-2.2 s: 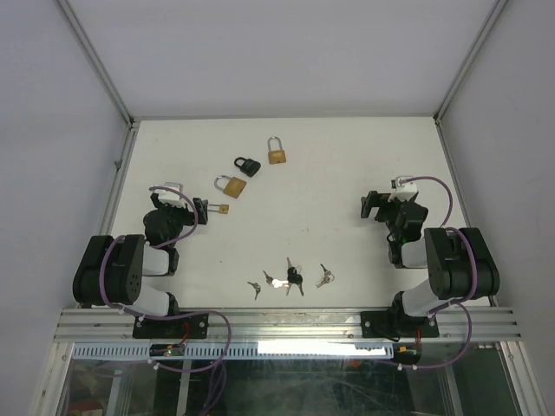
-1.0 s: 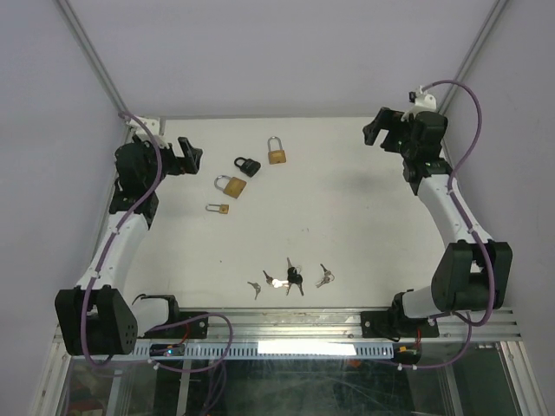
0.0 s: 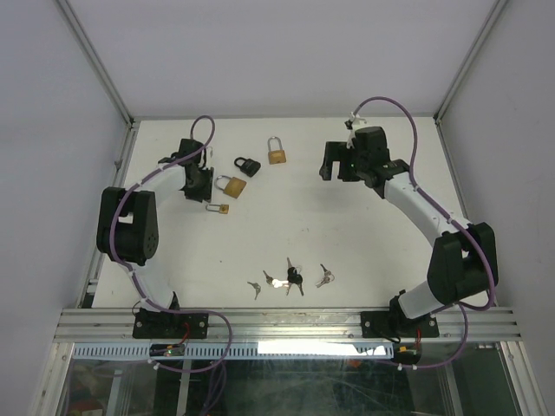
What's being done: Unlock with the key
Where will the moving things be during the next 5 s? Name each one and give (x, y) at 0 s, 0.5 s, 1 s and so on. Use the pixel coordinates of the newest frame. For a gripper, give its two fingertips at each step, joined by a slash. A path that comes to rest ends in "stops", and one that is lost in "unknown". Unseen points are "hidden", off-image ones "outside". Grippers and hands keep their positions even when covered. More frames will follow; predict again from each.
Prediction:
small brass padlock: (218, 209) (218, 209) (218, 209) (218, 209) (218, 209) (218, 209) (226, 190) (237, 187) (240, 197) stops
robot's left gripper: (203, 200)/(210, 201) (212, 174)/(217, 196) (230, 201)/(222, 220) (227, 203)/(221, 217) (227, 205)/(223, 217) (225, 212)/(224, 215) (230, 176)/(229, 182) (245, 191)/(242, 197) (245, 199)/(241, 205) stops
robot's right gripper: (321, 172)/(348, 171) (318, 175)/(345, 174) (320, 181)/(347, 179) (320, 183)/(348, 181) (322, 184)/(350, 181) (319, 184)/(347, 182) (275, 180)/(293, 182) (265, 122)/(283, 125) (227, 168)/(245, 167) (222, 180)/(234, 179) (228, 187)/(228, 187)

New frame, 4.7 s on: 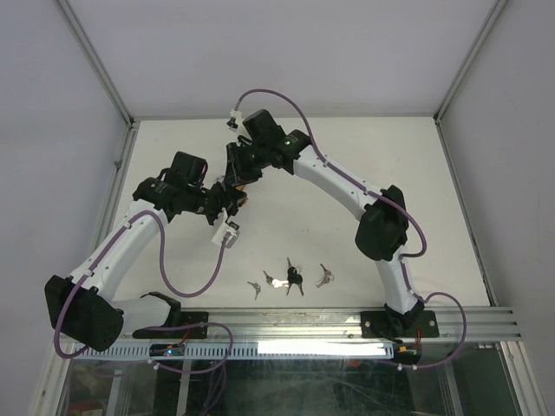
small brass padlock: (240, 197) (241, 196) (271, 167) (263, 129) hidden hidden (252, 145) (259, 169) (259, 172) (263, 178) (286, 201)
robot's left gripper: (245, 199)/(241, 205) (247, 197)/(241, 205) (247, 165)/(247, 201) (249, 137)/(271, 154) (248, 126)/(263, 138) (251, 124)/(257, 130) (254, 153)/(259, 161) (261, 170)/(264, 180) (262, 170)/(265, 181) (254, 158)/(267, 190) (213, 172)/(240, 188)
robot's right gripper: (224, 187)/(229, 186) (229, 185)/(230, 185) (264, 151)/(264, 151) (247, 104)/(247, 104) (240, 103)/(241, 103) (243, 104)/(243, 103) (283, 102)/(316, 101) (263, 146)/(282, 144) (258, 165)/(265, 165) (270, 171)/(271, 171) (303, 202)/(303, 202)

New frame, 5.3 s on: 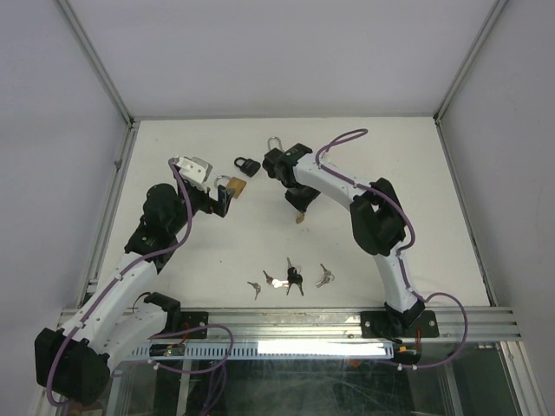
small silver keys on a ring: (254, 289) (254, 289) (254, 289) (254, 289) (254, 289) (256, 289) (258, 289) (258, 276) (258, 258) (248, 243) (237, 235)
robot's left gripper: (205, 173)/(234, 189) (209, 175)/(237, 191) (204, 176)/(233, 190) (171, 180)/(204, 182) (166, 181)/(199, 182) (167, 180)/(200, 183) (167, 178)/(200, 181) (182, 176)/(212, 188) (219, 203)/(228, 229) (231, 219)/(231, 233) (234, 220)/(233, 229)
robot's right gripper: (305, 210)/(305, 211) (301, 209)/(314, 220) (293, 188)/(321, 202) (248, 257)/(259, 251) (252, 287)/(262, 277) (254, 286)/(259, 281) (256, 284)/(257, 284) (259, 276)/(259, 275) (261, 255)/(262, 255) (250, 243)/(250, 243) (238, 231)/(238, 231)

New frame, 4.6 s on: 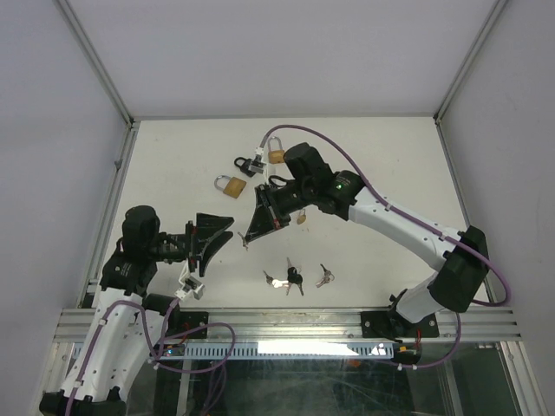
small silver keys on a ring: (244, 240) (235, 233) (232, 229) (223, 230) (208, 235) (196, 236) (217, 224) (233, 216) stops
robot's left gripper: (234, 221)/(233, 233) (234, 220)/(233, 228) (233, 223)/(233, 223) (221, 222)/(221, 223) (210, 235)/(211, 236) (188, 237)/(189, 237) (218, 225)/(218, 225) (230, 217)/(230, 217) stops
robot's right gripper: (246, 238)/(246, 238) (237, 231)/(237, 231) (234, 228)/(234, 228) (254, 199)/(264, 198) (268, 209)/(278, 195) (255, 218)/(260, 198) (249, 238)/(253, 215) (231, 241)/(239, 219) (239, 221)/(242, 209) (235, 219)/(236, 211) (236, 222)/(236, 221)

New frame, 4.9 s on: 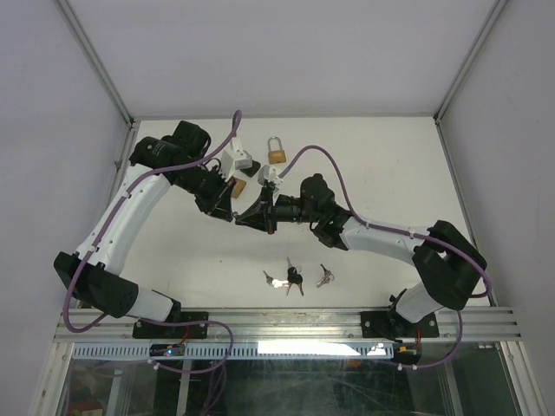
small silver keys on a ring: (235, 216) (233, 219) (232, 222) (233, 219) (232, 222) (241, 216) (266, 203) (313, 194) (349, 192) stops
robot's left gripper: (232, 219)/(232, 220) (229, 225)/(230, 225) (229, 225)/(229, 226) (232, 221)/(232, 221) (231, 224)/(232, 225) (233, 219)/(236, 228) (236, 205)/(242, 226) (272, 196)/(289, 211) (294, 201)/(312, 220) (297, 208)/(306, 219) (299, 214)/(300, 216)
robot's right gripper: (235, 220)/(235, 220) (251, 211)/(251, 211) (244, 230)/(244, 224) (233, 224)/(234, 217) (233, 221)/(233, 221) (236, 218)/(236, 217) (265, 201)/(265, 201) (341, 183)/(341, 183) (351, 195)/(352, 195) (355, 198)/(355, 198) (355, 199)/(355, 199)

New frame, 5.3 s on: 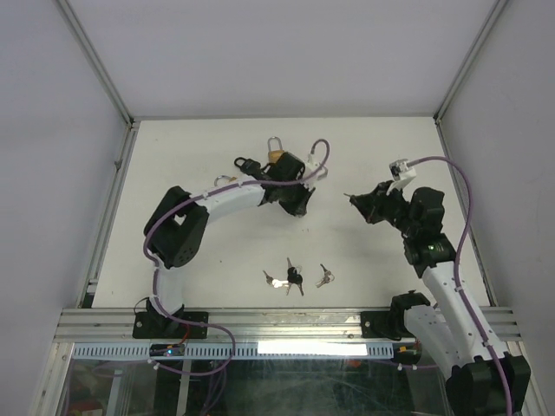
small brass padlock: hidden (290, 140) (295, 137) (303, 132) (311, 127) (315, 127) (316, 129) (316, 128) (313, 131) (312, 139) (316, 140)
small silver keys on a ring: (349, 197) (346, 158) (344, 142) (343, 142) (342, 142) (342, 142) (342, 142) (340, 139) (338, 140) (332, 148) (325, 155)
robot's left gripper: (302, 209)/(303, 210) (288, 132)/(288, 135) (317, 139)/(316, 142) (320, 131)/(320, 134) (324, 128)/(323, 131) (326, 128)/(325, 131) (328, 132)/(328, 135) (329, 132)/(328, 134) (326, 134)/(326, 137) (322, 139)/(322, 142) (324, 144)/(324, 147)
robot's right gripper: (351, 197)/(352, 197) (351, 144)/(352, 143) (346, 143)/(346, 143) (347, 138)/(347, 137) (345, 136)/(345, 136) (346, 140)/(347, 139) (346, 138)/(346, 138) (343, 136)/(343, 136) (339, 135)/(339, 134) (332, 146)/(333, 145) (328, 152)/(328, 152)

